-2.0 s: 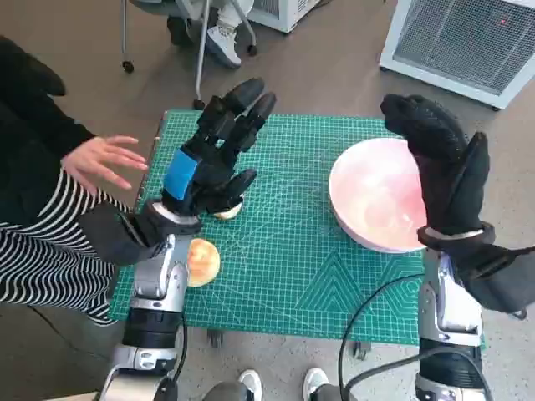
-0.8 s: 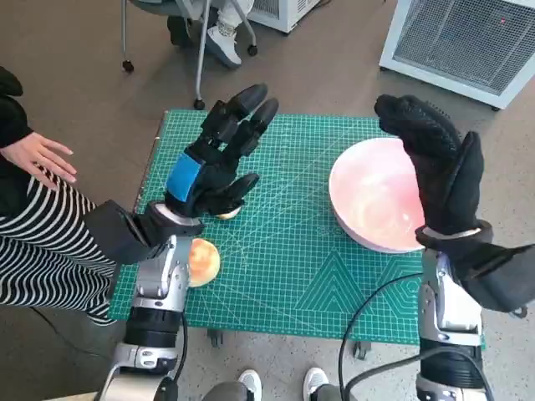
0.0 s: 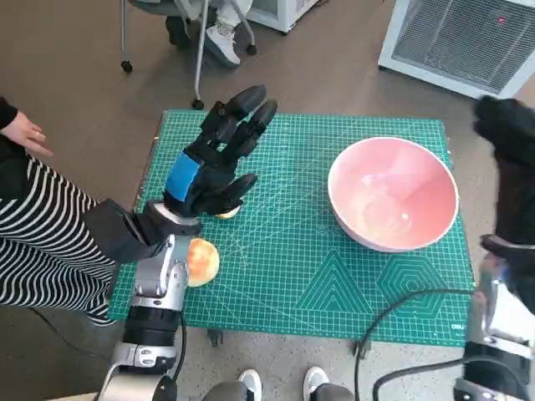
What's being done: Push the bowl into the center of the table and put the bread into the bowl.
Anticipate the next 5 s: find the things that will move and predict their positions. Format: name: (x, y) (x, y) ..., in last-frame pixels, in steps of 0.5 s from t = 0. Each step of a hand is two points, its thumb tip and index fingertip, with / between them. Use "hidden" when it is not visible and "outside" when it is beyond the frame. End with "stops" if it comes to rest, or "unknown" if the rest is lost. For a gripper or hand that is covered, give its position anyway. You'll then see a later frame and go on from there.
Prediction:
pink bowl: (392, 195) (392, 195) (392, 195) (383, 195) (363, 196) (334, 195) (310, 194) stops
left robot hand: (254, 177)/(274, 103) (253, 176)/(272, 102) (250, 174)/(266, 101) (245, 174)/(259, 99) (239, 174)/(251, 98) (233, 177)/(244, 102) (229, 179)/(239, 104) (233, 178)/(242, 102) (242, 178)/(249, 101) (253, 177)/(265, 95) (259, 178)/(276, 88)
right robot hand: (533, 138)/(480, 104) (533, 159)/(520, 128) (533, 165)/(513, 152) (515, 168)/(479, 153) (480, 158)/(440, 148) (454, 148)/(412, 137) (436, 136)/(393, 124) (453, 120)/(404, 101) (466, 115)/(400, 88) (464, 134)/(382, 101) (455, 135)/(371, 103)
human hand: (42, 131)/(53, 155) (35, 131)/(45, 150) (31, 138)/(41, 154) (34, 139)/(43, 157) (37, 140)/(44, 157) (40, 139)/(45, 157) (42, 138)/(47, 156) (42, 138)/(47, 156) (42, 137)/(46, 157) (38, 140)/(43, 159) (36, 140)/(43, 159)

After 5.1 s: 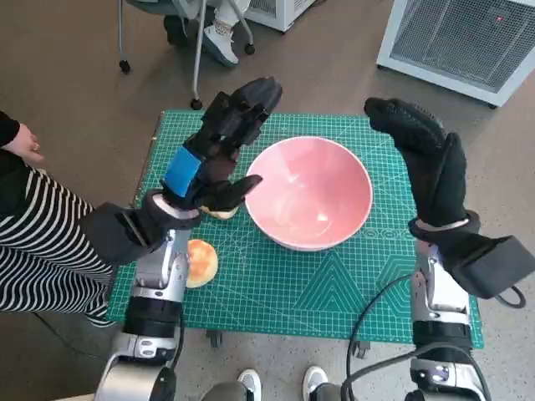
oblong striped bread: (214, 193) (214, 193) (214, 193) (214, 193) (214, 193) (214, 193) hidden hidden (216, 182) (223, 144) (254, 112)
left robot hand: (260, 178)/(278, 87) (229, 181)/(252, 84) (181, 173)/(206, 79) (191, 194)/(225, 115) (202, 205)/(238, 138) (208, 211)/(239, 153) (209, 215)/(235, 167) (211, 215)/(234, 173) (212, 202)/(233, 162) (217, 165)/(239, 121) (246, 136)/(277, 88)
right robot hand: (453, 135)/(369, 104) (455, 136)/(369, 104) (457, 140)/(371, 108) (459, 140)/(373, 108) (460, 141)/(376, 108) (462, 143)/(378, 110) (464, 145)/(380, 111) (466, 148)/(382, 113) stops
human hand: (35, 140)/(43, 159) (34, 140)/(42, 160) outside (39, 136)/(44, 153) (38, 139)/(42, 154) (39, 140)/(43, 159) (40, 140)/(43, 160) (40, 139)/(43, 160) (42, 137)/(44, 158) (44, 133)/(47, 152) (44, 133)/(48, 146)

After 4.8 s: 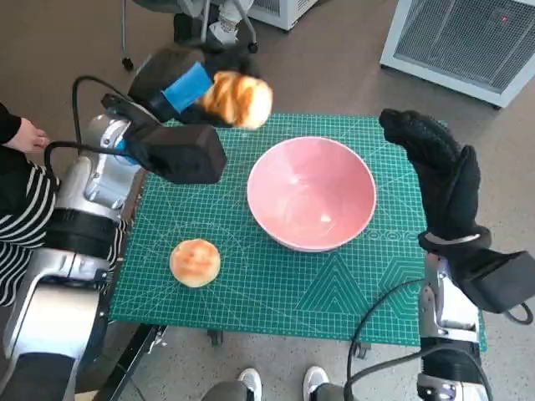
oblong striped bread: (234, 99) (283, 132) (313, 175) (307, 196) (305, 204) stops
left robot hand: (230, 124)/(255, 74) (271, 154)/(310, 110) (298, 195)/(338, 160) (295, 202)/(339, 172) (287, 198)/(336, 161) (250, 191)/(302, 130) (213, 208)/(266, 139) (189, 241)/(242, 176) (164, 273)/(218, 213) (169, 277)/(219, 225) (181, 273)/(226, 232)
right robot hand: (468, 148)/(385, 114) (469, 150)/(385, 115) (470, 151)/(386, 116) (472, 154)/(389, 117) (473, 155)/(390, 117) (473, 157)/(389, 120) (472, 158)/(388, 122) (471, 159)/(386, 123) (470, 160)/(385, 123) (472, 161)/(386, 124) (474, 161)/(389, 125)
human hand: (44, 133)/(48, 146) (44, 134)/(48, 145) (42, 133)/(45, 144) (40, 137)/(44, 148) (39, 139)/(42, 154) (36, 140)/(42, 158) (35, 140)/(45, 160) (38, 138)/(46, 160) stops

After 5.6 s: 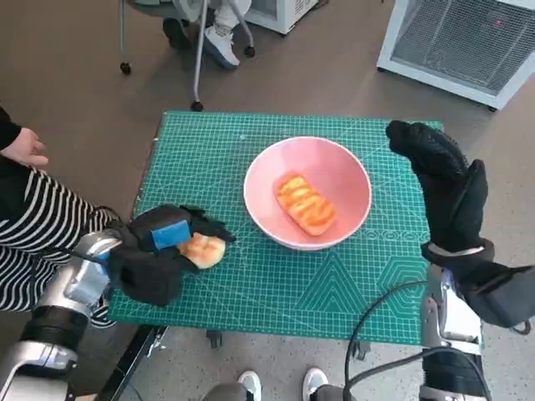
round bread bun: (201, 248) (196, 216) (224, 173) (287, 166) (300, 187) (297, 199) (295, 211) (293, 218) stops
left robot hand: (196, 269)/(234, 239) (193, 240)/(229, 209) (223, 201)/(257, 165) (282, 195)/(323, 161) (291, 205)/(339, 165) (294, 188)/(333, 123) (298, 171)/(326, 82) (286, 142)/(297, 41) (266, 137)/(287, 39) (262, 145)/(290, 48) (267, 152)/(297, 58)
right robot hand: (477, 162)/(391, 126) (477, 161)/(392, 126) (476, 161)/(391, 126) (475, 163)/(390, 127) (481, 166)/(394, 128) (489, 163)/(400, 123) (497, 160)/(406, 119) (513, 140)/(413, 96) (526, 112)/(417, 65) (528, 105)/(418, 60) (528, 110)/(420, 65)

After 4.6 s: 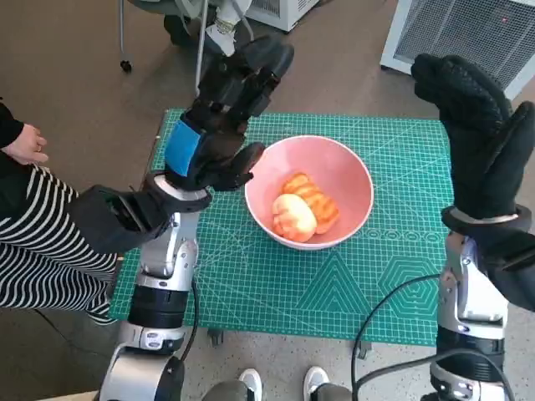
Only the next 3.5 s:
left robot hand: (262, 146)/(291, 50) (267, 154)/(297, 59) (267, 157)/(299, 64) (266, 156)/(297, 65) (264, 156)/(293, 65) (262, 156)/(288, 66) (259, 156)/(283, 66) (257, 155)/(281, 65)
right robot hand: (527, 104)/(418, 60) (527, 110)/(420, 66) (525, 112)/(419, 68) (521, 113)/(417, 70) (513, 114)/(411, 73) (505, 115)/(405, 76) (499, 116)/(401, 79) (497, 117)/(400, 80)
human hand: (42, 138)/(48, 158) (42, 139)/(48, 160) (42, 138)/(48, 159) (43, 140)/(48, 161) (45, 144)/(49, 165) (46, 148)/(50, 170) (50, 149)/(53, 172) (53, 146)/(57, 170)

